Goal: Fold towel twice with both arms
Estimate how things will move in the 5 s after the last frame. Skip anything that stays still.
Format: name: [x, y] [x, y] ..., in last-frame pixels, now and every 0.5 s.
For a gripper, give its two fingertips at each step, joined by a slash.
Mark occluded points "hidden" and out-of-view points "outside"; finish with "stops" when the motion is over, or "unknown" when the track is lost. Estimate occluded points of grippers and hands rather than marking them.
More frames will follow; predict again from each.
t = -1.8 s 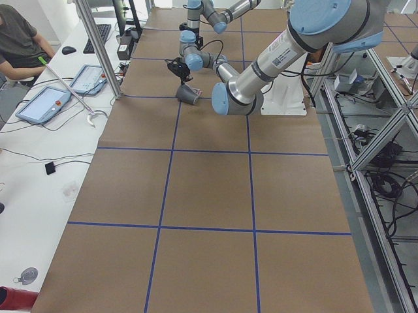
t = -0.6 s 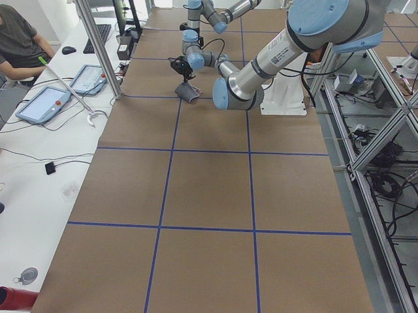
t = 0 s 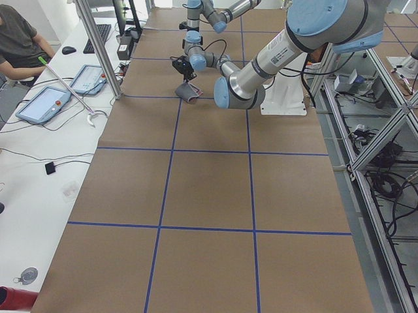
robot's left gripper: [187, 81]/[185, 80] [189, 77]/[180, 68] [190, 83]/[180, 72] [189, 89]/[179, 78] [188, 93]/[178, 81] [188, 94]/[178, 82] [188, 95]/[178, 83] [183, 95]/[174, 83] [181, 89]/[173, 77] [182, 90]/[174, 78] [182, 93]/[175, 81]
robot's right gripper: [188, 56]/[198, 53] [186, 55]/[197, 52] [181, 58]/[192, 56] [175, 66]/[187, 66] [177, 77]/[190, 78] [185, 90]/[198, 91] [184, 93]/[197, 94] [181, 80]/[194, 81] [178, 59]/[191, 59] [178, 54]/[190, 54] [178, 54]/[191, 53]

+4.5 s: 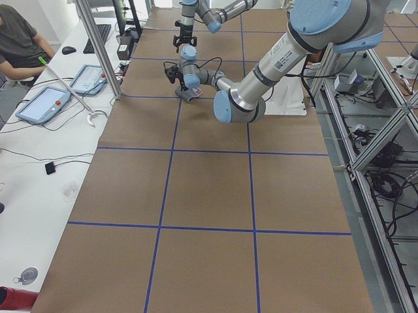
robot's left gripper: [182, 90]/[174, 78] [182, 93]/[175, 81] [180, 90]/[173, 78] [185, 95]/[178, 84] [190, 97]/[183, 87] [190, 98]/[183, 87] [186, 101]/[179, 90] [184, 106]/[176, 94] stops
robot's right gripper: [178, 54]/[190, 54] [178, 54]/[191, 53] [178, 53]/[190, 53] [177, 52]/[189, 52] [177, 52]/[189, 51] [176, 51]/[189, 51] [176, 53]/[189, 53] [177, 66]/[191, 68] [179, 83]/[193, 87] [187, 92]/[201, 97] [191, 95]/[201, 99]

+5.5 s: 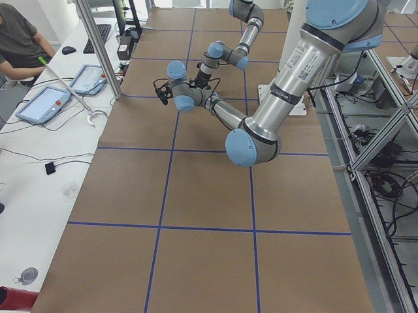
robot's left gripper: [181, 107]/[173, 94] [181, 107]/[173, 95] [182, 107]/[173, 95] [182, 107]/[173, 95] [182, 108]/[173, 95] [182, 107]/[173, 95] [178, 106]/[170, 93] [172, 129]/[169, 113] [176, 174]/[180, 156] [175, 206]/[183, 187] [181, 208]/[185, 187]
robot's right gripper: [191, 96]/[198, 98] [192, 96]/[194, 96] [193, 95]/[193, 95] [196, 92]/[196, 92] [194, 90]/[194, 90] [190, 89]/[195, 90] [186, 78]/[192, 79] [190, 56]/[201, 57] [195, 37]/[201, 34] [199, 18]/[201, 14] [201, 14]/[200, 9]

